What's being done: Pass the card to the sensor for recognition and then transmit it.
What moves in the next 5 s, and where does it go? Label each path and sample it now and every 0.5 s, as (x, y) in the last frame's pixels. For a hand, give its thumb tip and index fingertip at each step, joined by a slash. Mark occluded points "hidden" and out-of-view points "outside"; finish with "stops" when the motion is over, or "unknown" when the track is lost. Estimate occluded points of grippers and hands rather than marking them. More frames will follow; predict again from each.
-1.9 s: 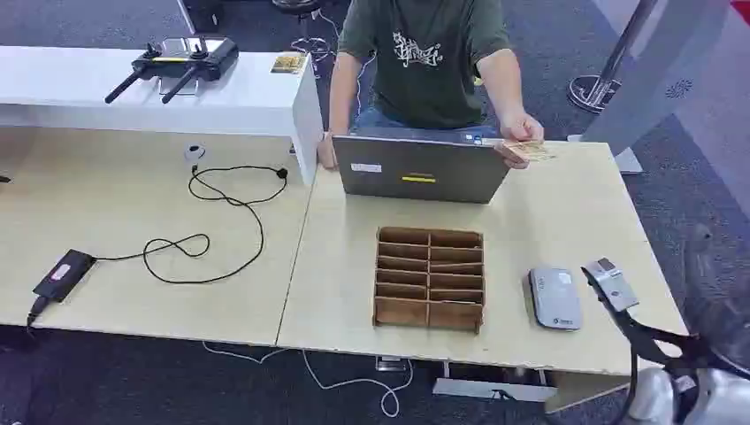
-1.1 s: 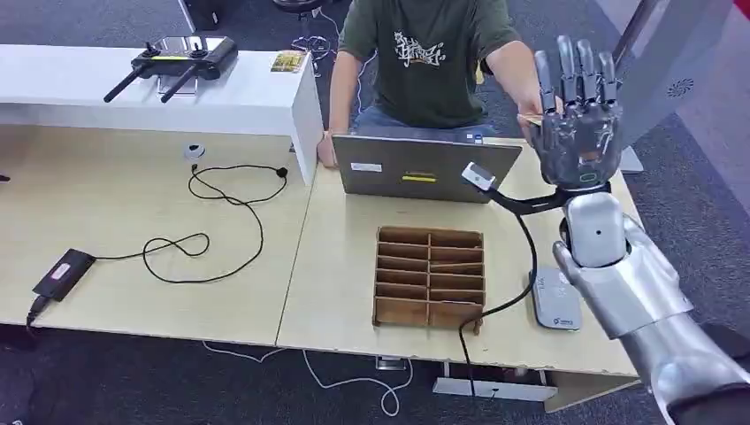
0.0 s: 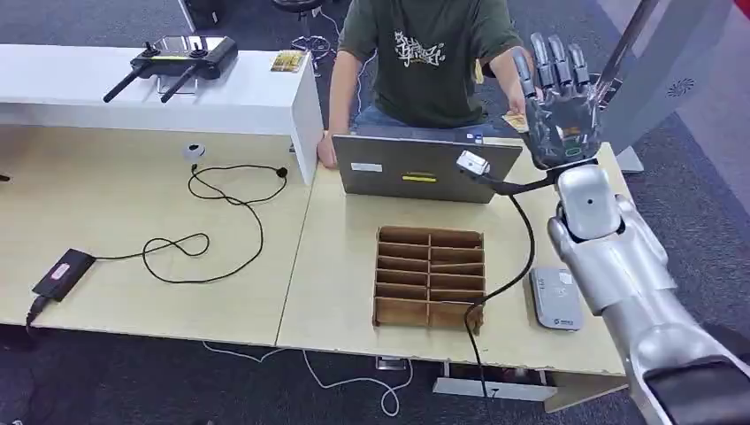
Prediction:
yellow printed card: (526, 121) (538, 118) (544, 115) (551, 112) (558, 114) (563, 130) (593, 155) (605, 205) (613, 255) (602, 264) (590, 272)
robot hand: (525, 133)/(518, 54) (545, 129)/(548, 60) (551, 122)/(554, 86) (556, 116)/(562, 104) (562, 117)/(576, 107) (579, 131)/(591, 124) (608, 161)/(623, 156) (620, 211)/(634, 207) (628, 261)/(641, 259) (615, 269)/(630, 267) (602, 277)/(618, 276)
human hand on the right: (526, 109)/(537, 115) (535, 108)/(546, 113) (539, 109)/(550, 115) (534, 108)/(541, 117) (511, 122)/(512, 132) (508, 167)/(513, 177) stops

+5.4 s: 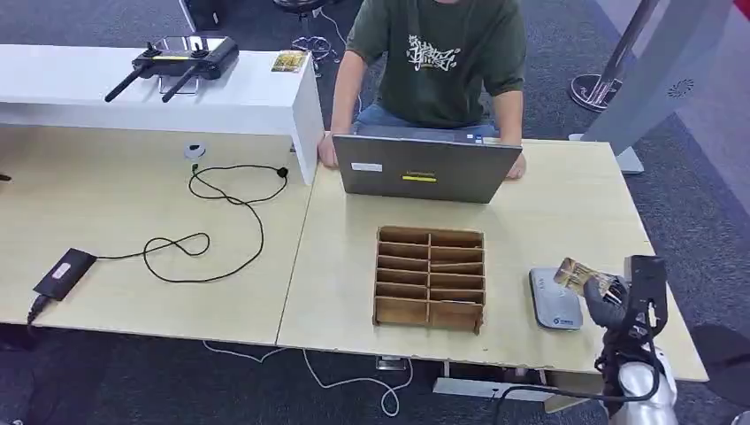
yellow printed card: (581, 278) (591, 280) (601, 281) (602, 286) (589, 295) (575, 296) (576, 293) (597, 277) (627, 251) (655, 226) (631, 187)
robot hand: (592, 283)/(609, 282) (601, 284)/(618, 284) (611, 286)/(627, 285) (612, 291)/(629, 290) (600, 300)/(616, 298) (584, 299)/(600, 297) (586, 297)/(602, 294) (609, 284)/(624, 281) (638, 261)/(653, 258) (662, 238)/(678, 234) (635, 200)/(648, 193)
human hand on the right: (507, 167)/(512, 177) (507, 167)/(512, 177) (507, 167)/(512, 177) (507, 167)/(512, 177) (507, 167)/(512, 177) (506, 167)/(511, 177) (506, 167)/(511, 177) (506, 167)/(511, 177) (508, 151)/(511, 162) (512, 124)/(512, 136) (508, 106)/(507, 118)

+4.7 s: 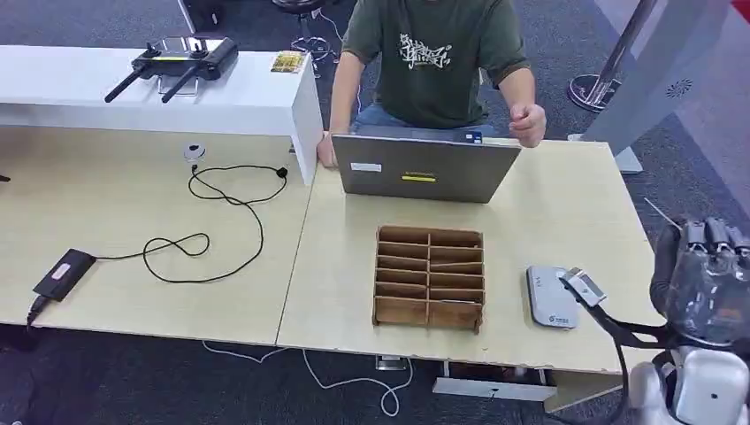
yellow printed card: (666, 216) (608, 168) (550, 121) (492, 73) (484, 82) (436, 86) (324, 86) (279, 86) stops
robot hand: (671, 229)/(688, 224) (610, 181)/(622, 172) (549, 133)/(555, 119) (488, 85)/(489, 67) (480, 92)/(478, 75) (476, 96)/(470, 71) (478, 99)/(466, 53) (498, 123)/(495, 66) (530, 162)/(548, 99) (550, 204)/(580, 137) (552, 249)/(584, 182)
human hand on the right: (513, 114)/(512, 126) (504, 101)/(504, 112) (495, 87)/(496, 99) (485, 74)/(489, 86) (484, 79)/(490, 89) (441, 82)/(447, 91) (338, 83)/(336, 91) (348, 93)/(348, 102) (434, 109)/(441, 121) (485, 121)/(495, 133) (484, 126)/(492, 136)

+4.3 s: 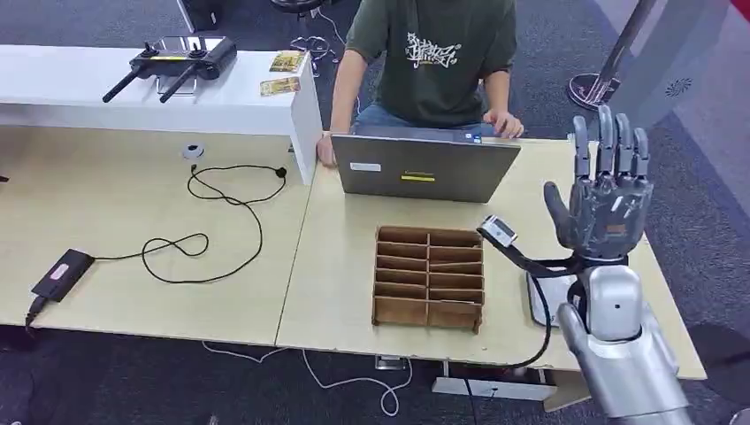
robot hand: (550, 186)/(579, 119) (552, 231)/(583, 164) (553, 275)/(587, 209) (555, 320)/(591, 255) (527, 332)/(555, 262) (498, 339)/(521, 267) (477, 330)/(502, 258) (463, 322)/(485, 252) (458, 325)/(479, 257) stops
human hand on the right: (485, 119)/(497, 131) (484, 124)/(493, 135) (483, 129)/(490, 139) stops

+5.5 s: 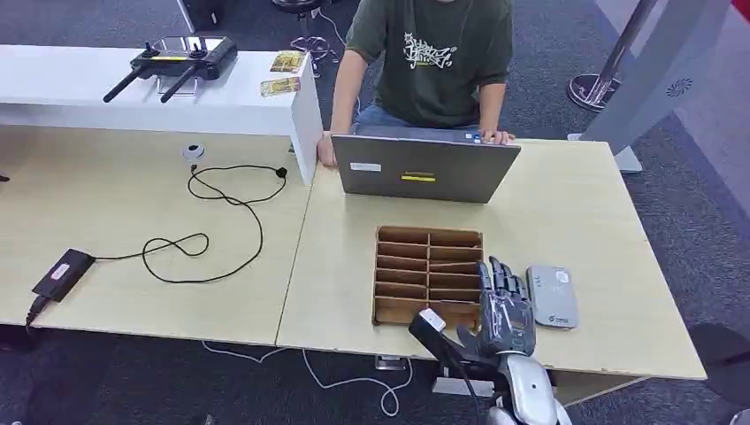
brown printed card: (455, 303) (455, 303) (455, 303) (455, 303) (455, 303) (455, 303) (457, 302) (461, 302) (466, 291) (489, 287) (511, 282)
robot hand: (461, 328)/(482, 263) (454, 329)/(473, 263) (448, 329)/(465, 264) (446, 328)/(462, 263) (447, 325)/(463, 262) (449, 315)/(461, 272) (452, 310)/(458, 282) (454, 305)/(456, 294) (458, 294)/(463, 282) (481, 287)/(488, 277) (503, 280)/(514, 272)

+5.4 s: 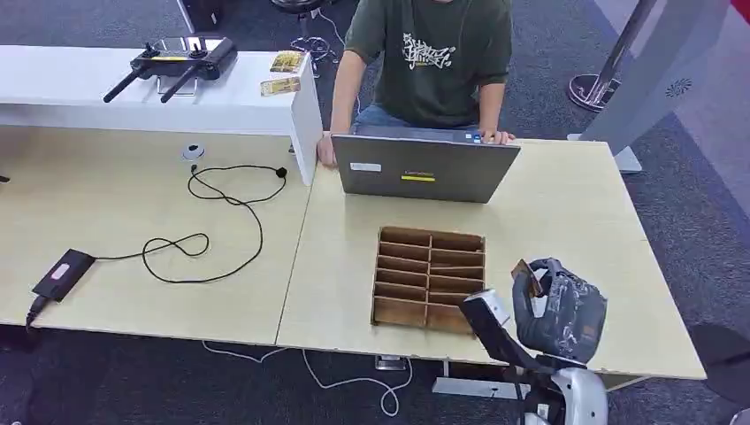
brown printed card: (529, 278) (570, 282) (578, 271) (548, 236) (520, 188) (499, 140) (483, 114) (472, 99) (467, 102) (418, 88) (311, 76)
robot hand: (521, 275)/(534, 268) (566, 279)/(579, 271) (575, 269)/(589, 260) (544, 233)/(557, 223) (516, 185)/(527, 174) (494, 136)/(506, 125) (476, 114)/(487, 100) (463, 102)/(471, 87) (462, 112)/(474, 85) (456, 126)/(482, 57) (454, 128)/(486, 52)
human hand on the right: (482, 134)/(486, 142) (483, 130)/(495, 140) (487, 117)/(492, 132) (500, 108)/(501, 127) (493, 110)/(497, 137) (487, 117)/(498, 134) (480, 106)/(492, 120) (474, 95)/(483, 108) (469, 97)/(473, 108) (432, 91)/(425, 97) (325, 64)/(319, 77)

